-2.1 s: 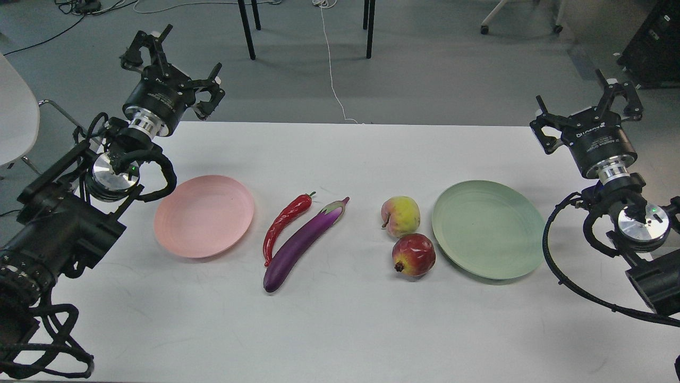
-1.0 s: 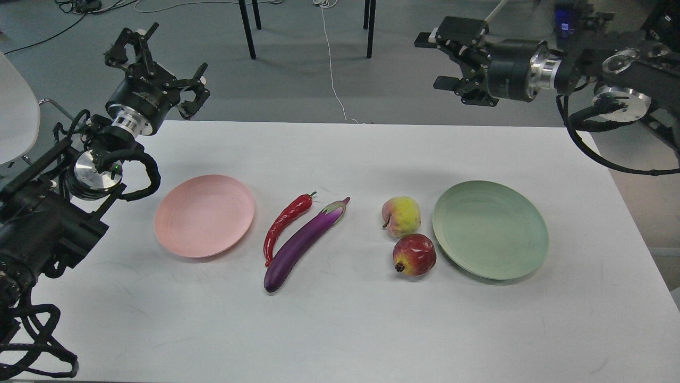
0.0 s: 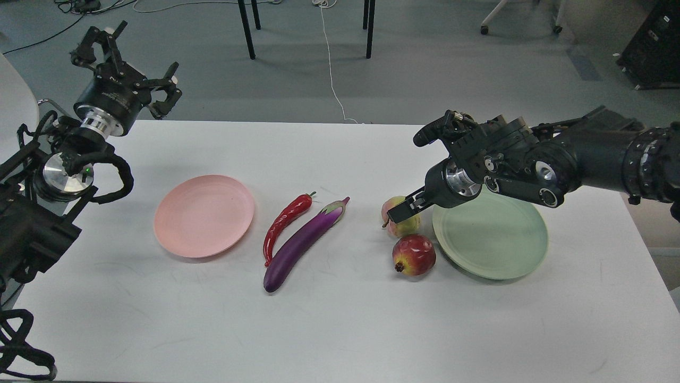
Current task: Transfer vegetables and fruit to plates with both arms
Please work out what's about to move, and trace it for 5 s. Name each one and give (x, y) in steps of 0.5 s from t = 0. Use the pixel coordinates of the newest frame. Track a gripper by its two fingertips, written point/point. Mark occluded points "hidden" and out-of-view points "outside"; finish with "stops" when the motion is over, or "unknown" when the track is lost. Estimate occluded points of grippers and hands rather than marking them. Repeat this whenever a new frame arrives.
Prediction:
yellow-green peach: (401, 216) (425, 196) (461, 181) (499, 215) stops
red pomegranate: (413, 255) (413, 255) (413, 255) (413, 255) (413, 255) (413, 255) (413, 255) (413, 249) (439, 240) (464, 226) (462, 215)
robot's left gripper: (126, 26)/(175, 62) (124, 26)/(173, 62) (119, 23)/(169, 60) (120, 22)/(169, 60) (119, 22)/(169, 59) (119, 22)/(168, 60) (108, 18)/(159, 56) (105, 21)/(156, 59) (99, 20)/(150, 58) (99, 20)/(151, 59) (136, 0)/(181, 49)
robot's right gripper: (390, 217)/(418, 201) (384, 215)/(401, 205) (471, 191)/(491, 187) (485, 212)/(519, 208) (447, 154)/(481, 151) (362, 232)/(392, 215) (391, 251)/(418, 228) (399, 257)/(414, 243) (435, 222)/(452, 211) (449, 229)/(480, 212) (451, 120)/(484, 127)

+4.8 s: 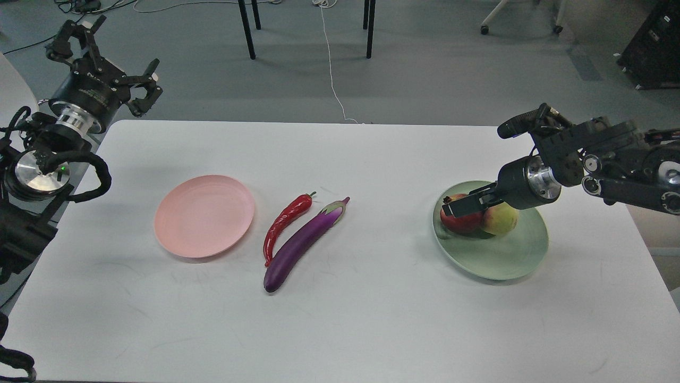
purple eggplant: (303, 242) (303, 242) (303, 242) (303, 242) (301, 242) (300, 241) (274, 193) (228, 209) (201, 216) stops
robot's left gripper: (107, 20)/(157, 58) (217, 21)/(227, 69) (335, 180)/(304, 169) (338, 233)/(313, 203) (335, 242)/(320, 225) (324, 236)/(318, 230) (298, 186)/(293, 181) (227, 207)/(212, 196) (241, 212)/(213, 191) (312, 197)/(287, 174) (319, 225)/(298, 202)
robot's right gripper: (445, 208)/(478, 195) (485, 33)/(499, 70) outside/(577, 42) (641, 75)/(596, 113) (641, 71)/(595, 110) (640, 70)/(594, 109) (646, 64)/(599, 104) (642, 56)/(594, 96) (641, 49)/(593, 90) (645, 50)/(596, 92) (647, 49)/(598, 91)

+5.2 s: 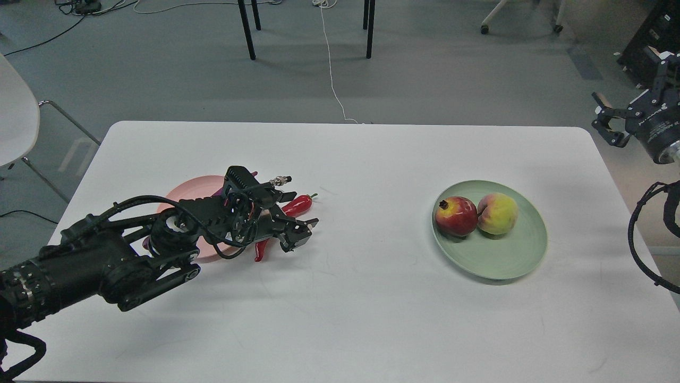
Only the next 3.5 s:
red chili pepper: (280, 221) (280, 221) (285, 203) (241, 201) (228, 219) (225, 225) stops
robot's left gripper: (313, 226)/(294, 205) (295, 222)/(283, 210) (298, 209)/(294, 204) (242, 199)/(236, 193) (241, 219)/(228, 203) (248, 200)/(219, 170) (230, 71)/(213, 101) (197, 36)/(225, 80)
robot's right gripper: (646, 50)/(597, 91) (646, 49)/(597, 90) (646, 49)/(597, 90) (643, 50)/(594, 92) (645, 49)/(596, 90) (647, 47)/(598, 88) (679, 29)/(622, 70) (647, 49)/(590, 81)

